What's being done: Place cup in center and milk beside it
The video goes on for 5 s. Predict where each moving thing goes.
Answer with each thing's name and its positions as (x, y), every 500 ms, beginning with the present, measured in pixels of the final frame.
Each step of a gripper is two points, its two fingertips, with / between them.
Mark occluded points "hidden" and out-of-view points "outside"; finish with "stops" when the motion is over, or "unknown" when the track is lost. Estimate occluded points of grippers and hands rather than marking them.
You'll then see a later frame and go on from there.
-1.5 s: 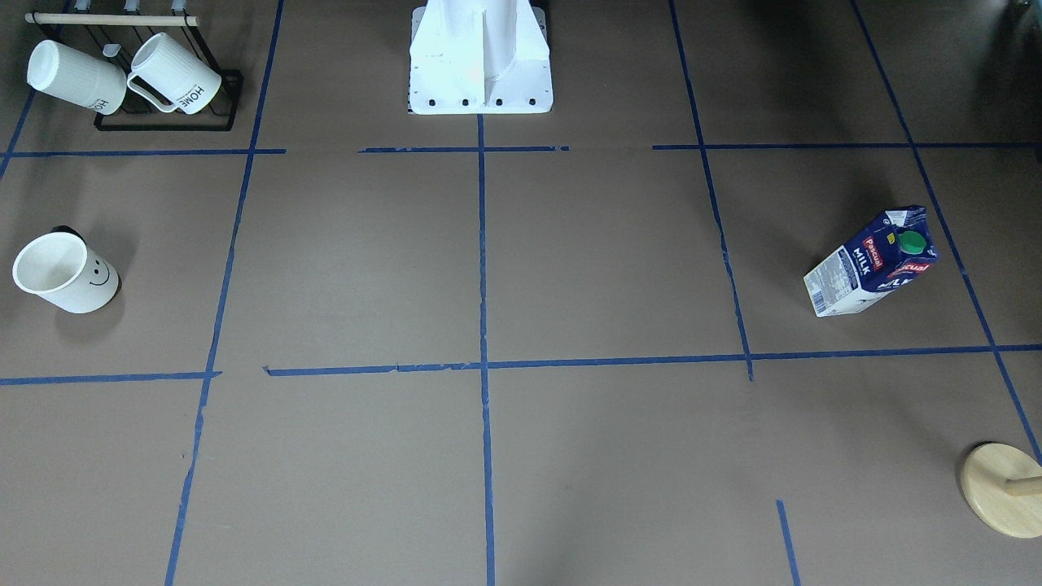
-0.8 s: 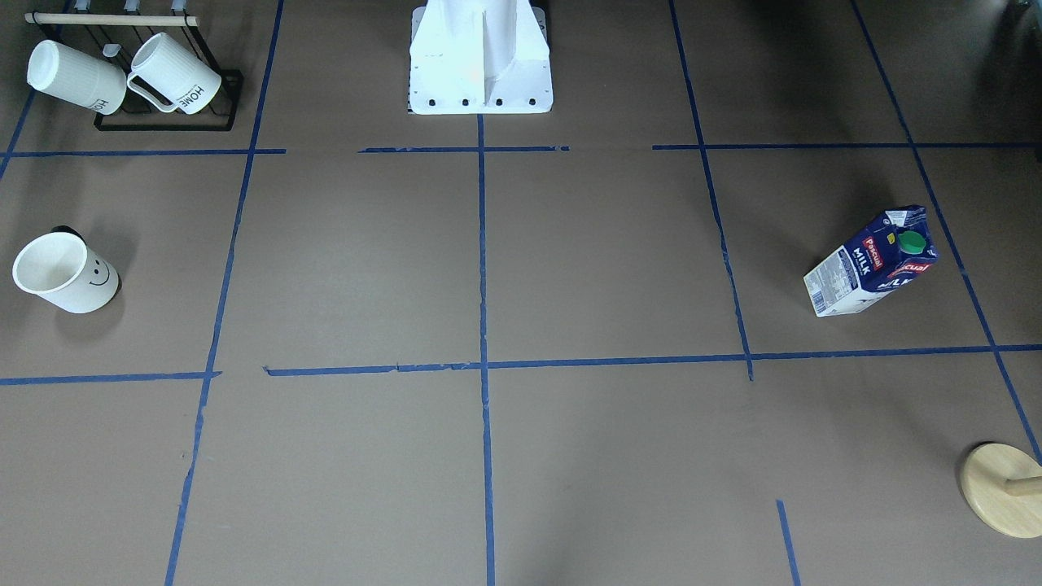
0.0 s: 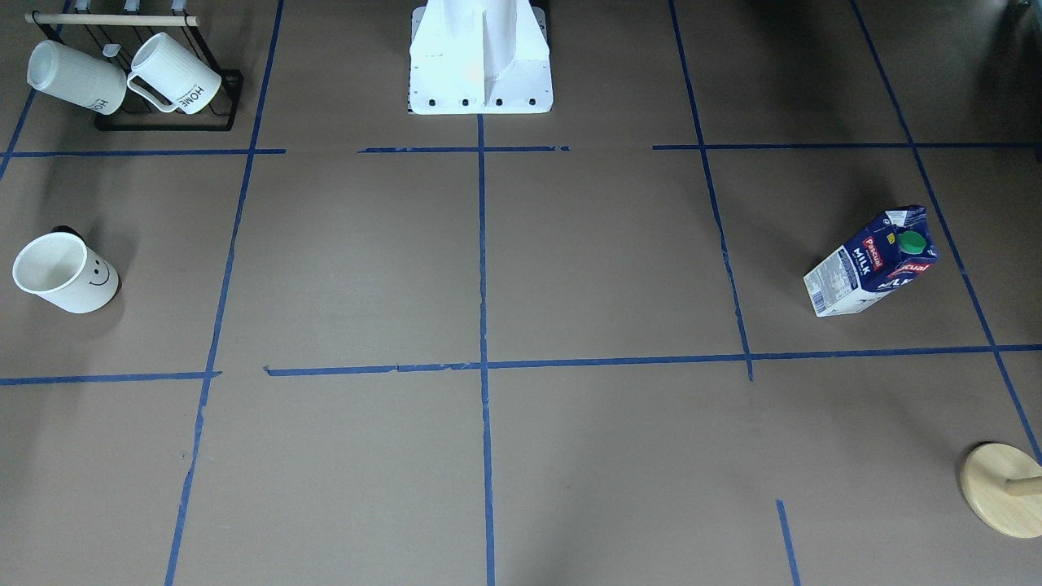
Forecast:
white smiley cup with black handle: (67, 272) (67, 272) (67, 272) (72, 272) (82, 272) (117, 275) (242, 289) (368, 303) (444, 311) (449, 311) (454, 311)
robot's right gripper: outside (19, 265)/outside (60, 266)/outside (71, 267)/(13, 283) (56, 277)/(48, 279) (77, 290)/(74, 291) (199, 314)/(195, 314) (376, 323)/(373, 323) (421, 307)/(418, 306) (439, 307)/(431, 305) (444, 310)/(388, 300)

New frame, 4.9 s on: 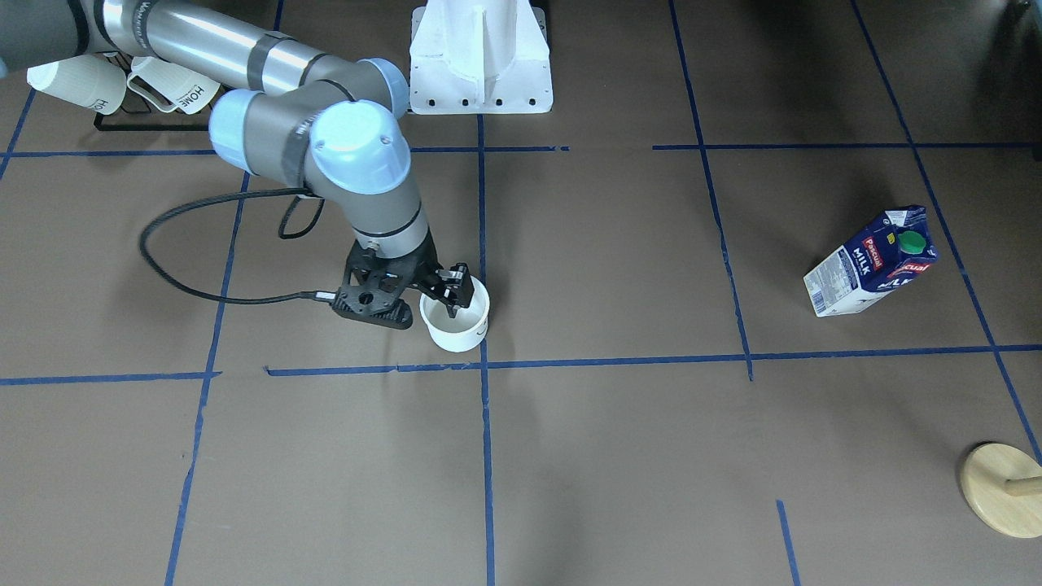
blue and white milk carton: (871, 264) (871, 264) (871, 264) (871, 264) (871, 264) (871, 264) (871, 264) (871, 264) (842, 266) (772, 273) (679, 273)
robot's left gripper: outside/(1034, 154) outside/(1035, 155) outside/(1040, 168) outside outside/(1034, 199) (997, 227)/(933, 219) (946, 236)/(885, 236) (927, 242)/(870, 244) (904, 250)/(873, 251) (865, 264)/(837, 264) (677, 250)/(647, 250)
robot's right gripper: (450, 310)/(400, 300) (338, 308)/(267, 303) (123, 317)/(41, 326) outside outside outside stops

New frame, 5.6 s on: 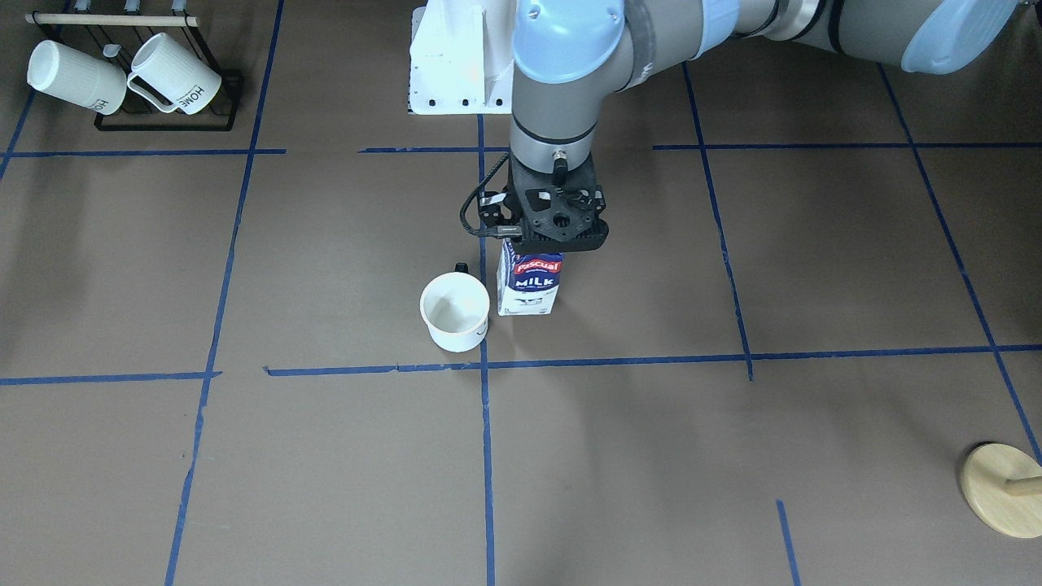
blue and white milk carton: (529, 262) (523, 276) (519, 285) stops
robot's left gripper: (549, 249)/(519, 251) (536, 271)/(507, 273) (553, 279)/(495, 283) (596, 273)/(523, 271) (791, 264)/(718, 249) (1016, 212)/(947, 192) outside/(1016, 148) outside/(1024, 139) outside/(1027, 134) stops

